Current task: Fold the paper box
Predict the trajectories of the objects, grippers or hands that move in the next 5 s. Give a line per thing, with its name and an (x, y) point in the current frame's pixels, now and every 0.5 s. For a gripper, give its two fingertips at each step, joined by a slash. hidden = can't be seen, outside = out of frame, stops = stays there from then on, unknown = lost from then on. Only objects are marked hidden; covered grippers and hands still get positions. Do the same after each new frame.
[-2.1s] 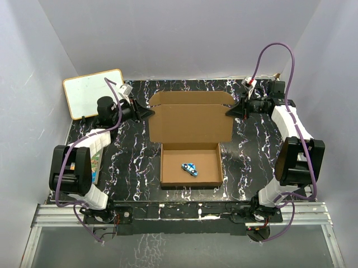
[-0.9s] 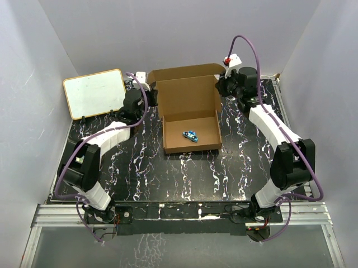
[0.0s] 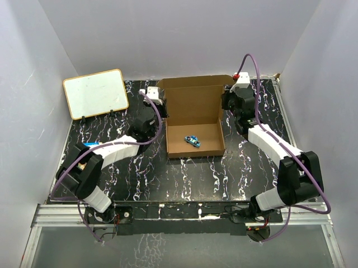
brown cardboard box: (195, 117) (196, 120) (196, 123) (196, 127) (196, 128) (196, 133) (193, 137) (190, 139) stops
blue toy car: (192, 141) (194, 143) (194, 143) (193, 140) (190, 128) (190, 130) (187, 130) (185, 133) stops
robot's left gripper: (167, 99)/(167, 99) (169, 104)/(169, 104) (168, 109)/(168, 109) (169, 112)/(169, 112) (169, 121)/(169, 121) (169, 126)/(169, 126) (167, 134)/(173, 134) (161, 144)/(174, 148) (160, 163)/(172, 172) (157, 126)/(168, 133) (161, 112)/(169, 112)
robot's right gripper: (222, 95)/(223, 95) (222, 99)/(224, 99) (222, 104)/(224, 104) (222, 112)/(224, 112) (221, 122)/(223, 122) (222, 127)/(224, 127) (221, 131)/(222, 131) (218, 133)/(220, 132) stops

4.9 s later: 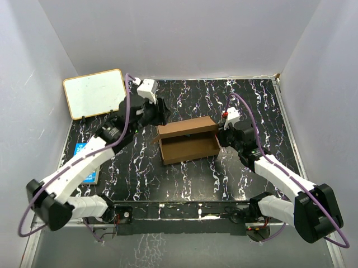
robot's left gripper: (162, 110)/(171, 111) (173, 125)/(177, 125) (170, 134)/(174, 134) (171, 135)/(175, 135) (170, 138)/(175, 138) (170, 139)/(175, 139) (170, 140)/(175, 140) (172, 136)/(177, 135) (169, 148)/(174, 147) (163, 143)/(172, 143) (155, 153)/(166, 149)
robot's right gripper: (217, 134)/(218, 134) (216, 137)/(221, 135) (220, 145)/(234, 135) (234, 160)/(240, 142) (221, 143)/(223, 134) (210, 141)/(211, 140) (209, 142)/(211, 140) (206, 139)/(208, 137) (206, 140)/(208, 138) (213, 131)/(219, 128) (216, 134)/(219, 135)

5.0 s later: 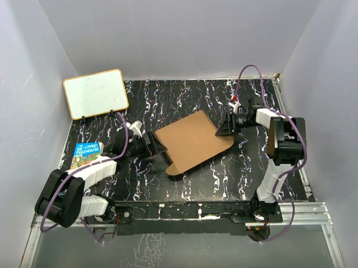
brown cardboard box: (193, 142) (193, 141) (192, 141) (193, 141) (193, 140) (193, 139) (193, 138) (193, 126) (190, 118) stops
robot's left gripper: (155, 153)/(167, 148) (161, 154)/(170, 146) (162, 153)/(170, 144) (163, 152)/(170, 142) (164, 150)/(170, 140) (169, 149)/(173, 139) (169, 145)/(171, 138) (168, 133)/(171, 125) (167, 128)/(169, 116) (170, 126)/(171, 114) (172, 124)/(173, 112)
robot's right gripper: (216, 134)/(219, 134) (216, 134)/(218, 135) (217, 133)/(219, 134) (218, 133)/(219, 134) (218, 133)/(219, 134) (218, 133)/(219, 135) (219, 133)/(222, 136) (228, 111)/(235, 105) (209, 127)/(209, 105) (193, 135)/(191, 113) (191, 132)/(189, 110)

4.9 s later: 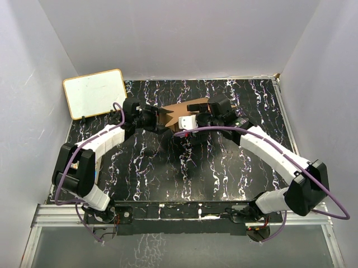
brown cardboard box: (190, 116) (190, 116) (193, 112) (200, 103) (203, 100) (191, 131) (189, 140) (191, 142) (190, 141) (189, 140) (186, 134)
robot's left gripper: (172, 125)/(172, 112) (172, 124)/(172, 112) (170, 122)/(169, 102) (154, 112)/(154, 93) (147, 116)/(156, 106) (150, 127)/(160, 120) (153, 134)/(163, 126) (153, 134)/(163, 126) (153, 135)/(163, 128) (162, 145)/(171, 139) (161, 135)/(171, 130)
robot's right gripper: (191, 133)/(190, 111) (191, 125)/(190, 111) (191, 125)/(192, 111) (198, 110)/(205, 97) (208, 93)/(214, 92) (199, 121)/(202, 128) (197, 127)/(203, 136) (200, 127)/(211, 134) (213, 127)/(224, 128) (207, 148)/(207, 148) (197, 133)/(198, 132)

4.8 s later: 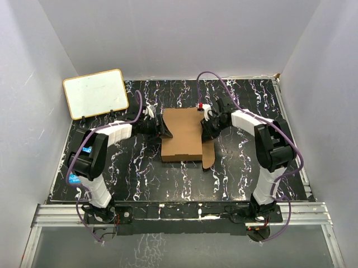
brown cardboard box: (187, 136) (183, 130) (180, 125) (180, 125) (180, 124) (180, 123) (179, 123) (179, 123) (179, 123) (180, 124) (182, 125)
robot's left gripper: (164, 141)/(173, 136) (147, 127)/(160, 121) (142, 115)/(155, 113) (152, 130)/(166, 128) (155, 133)/(169, 133) (155, 132)/(169, 133) (155, 131)/(168, 133) (155, 130)/(168, 132) (156, 130)/(169, 132) (157, 131)/(170, 133) (159, 131)/(172, 134)
robot's right gripper: (200, 141)/(201, 141) (199, 136)/(201, 134) (206, 161)/(204, 142) (200, 163)/(197, 150) (198, 156)/(197, 149) (197, 150)/(197, 148) (197, 147)/(197, 145) (196, 144)/(196, 143) (195, 146)/(196, 144) (195, 146)/(195, 145) (194, 148)/(194, 146)

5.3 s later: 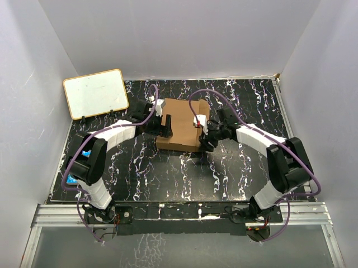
brown cardboard box: (183, 125) (183, 126) (183, 126) (183, 126) (183, 126) (183, 126) (184, 127) (186, 132) (186, 138) stops
robot's left gripper: (158, 132)/(172, 134) (151, 125)/(167, 125) (152, 148)/(163, 144) (157, 150)/(166, 143) (158, 148)/(166, 141) (159, 153)/(166, 144) (160, 148)/(169, 140) (156, 144)/(167, 137) (150, 137)/(162, 132) (157, 126)/(169, 123) (165, 118)/(177, 115)
robot's right gripper: (198, 149)/(199, 141) (208, 131)/(212, 123) (201, 108)/(205, 102) (196, 101)/(201, 97) (192, 101)/(197, 98) (191, 101)/(197, 99) (190, 104)/(195, 102) (199, 112)/(204, 110) (205, 133)/(209, 130) (209, 150)/(211, 146) (213, 155)/(215, 149)

